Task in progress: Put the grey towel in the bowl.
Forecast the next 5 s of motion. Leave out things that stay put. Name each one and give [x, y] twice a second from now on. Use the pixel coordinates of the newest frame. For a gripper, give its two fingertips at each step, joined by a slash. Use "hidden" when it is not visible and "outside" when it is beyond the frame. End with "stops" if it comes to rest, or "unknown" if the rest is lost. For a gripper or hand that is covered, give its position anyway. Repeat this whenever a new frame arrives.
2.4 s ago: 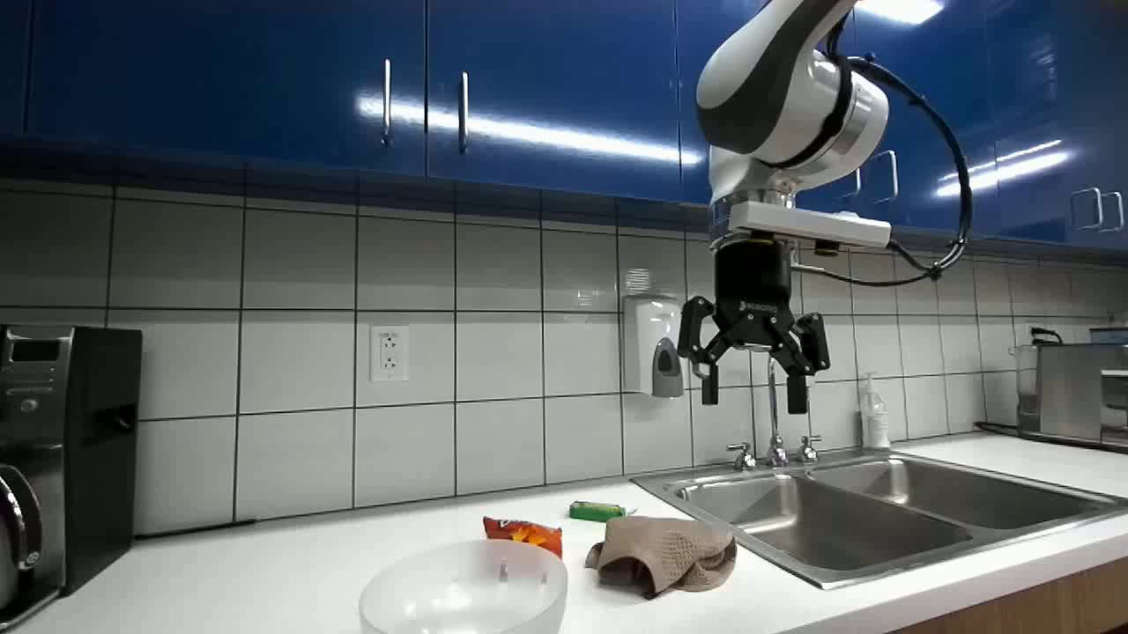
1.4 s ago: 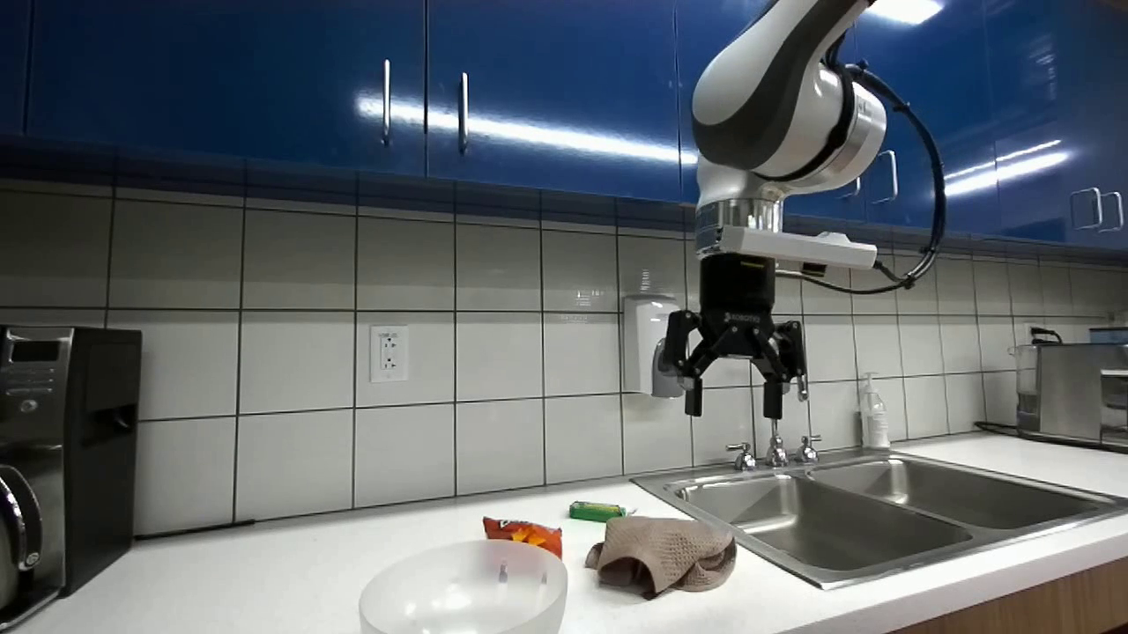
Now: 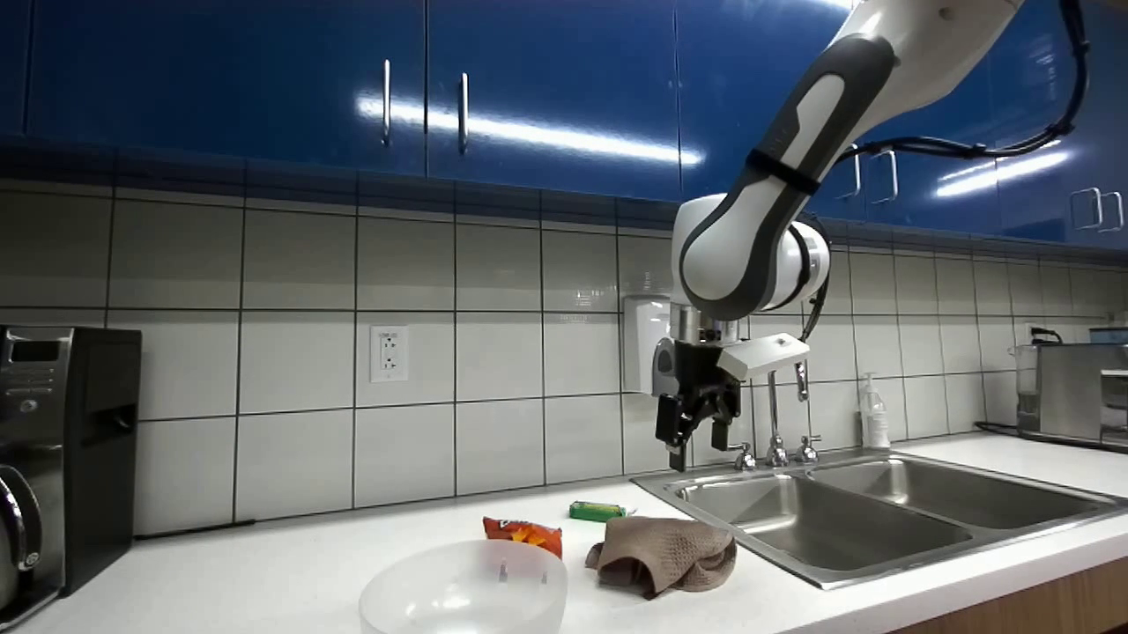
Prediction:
grey-brown towel: [663, 553] [663, 553] [663, 553] [663, 553] [663, 553] [663, 553] [663, 552] [660, 545] [649, 520] [630, 472] [608, 434]
gripper: [716, 449]/[681, 470] [689, 470]/[665, 489] [693, 496]/[676, 514] [691, 511]/[676, 529] [686, 533]/[672, 552] [684, 540]/[671, 560] [683, 550]/[677, 560] [684, 549]/[683, 551] [662, 509]/[661, 511] [643, 460]/[642, 462] [622, 421]/[621, 422]

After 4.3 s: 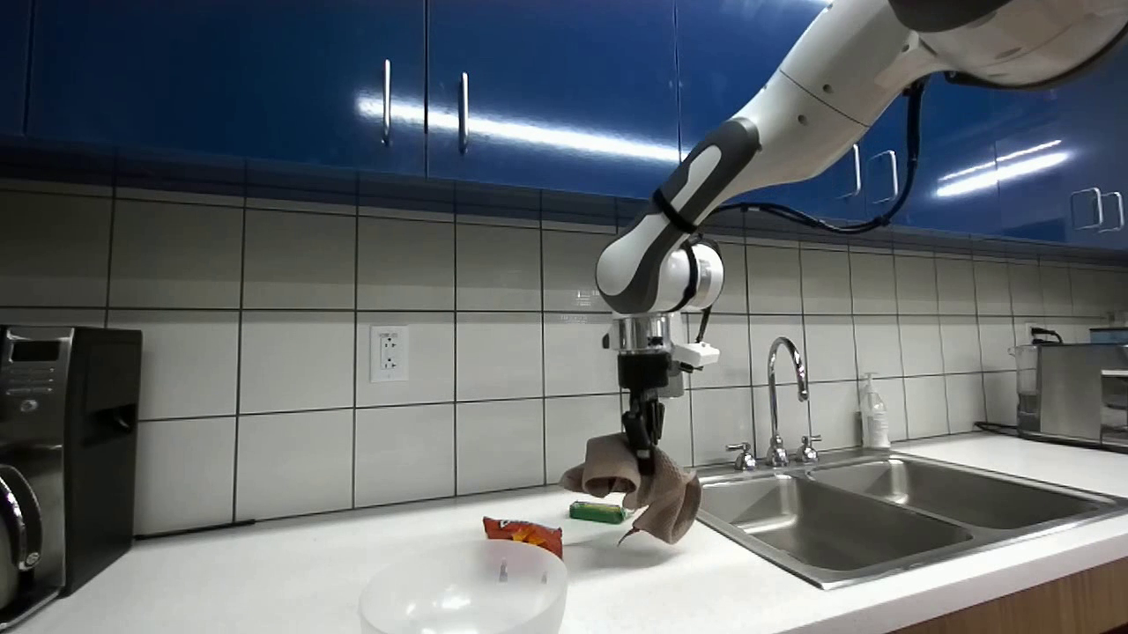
grey-brown towel: [638, 486] [615, 443] [595, 419] [575, 396] [553, 384] [532, 388] [518, 398] [506, 418] [490, 446] [480, 484] [480, 521]
gripper: [650, 474]/[648, 476] [629, 434]/[627, 436] [612, 399]/[610, 401] [587, 385]/[585, 386] [566, 375]/[564, 376] [549, 374]/[547, 375] [538, 386]/[537, 387] [530, 403]/[529, 405] [516, 430]/[516, 432] [506, 469]/[506, 472] [515, 509]/[515, 512]

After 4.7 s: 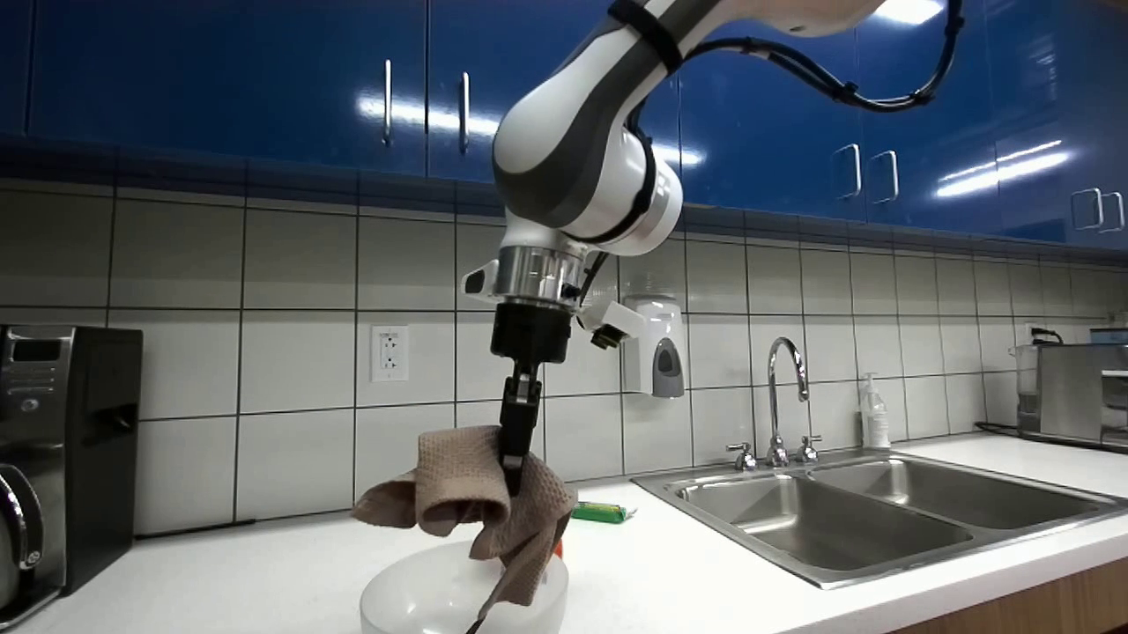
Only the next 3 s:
grey-brown towel: [478, 504] [483, 536] [488, 569] [492, 595] stops
gripper: [508, 488]/[508, 491] [521, 525]/[521, 528] [525, 528]/[528, 545] [528, 495]/[531, 518] [556, 454]/[553, 471] [618, 429]/[608, 442] unknown

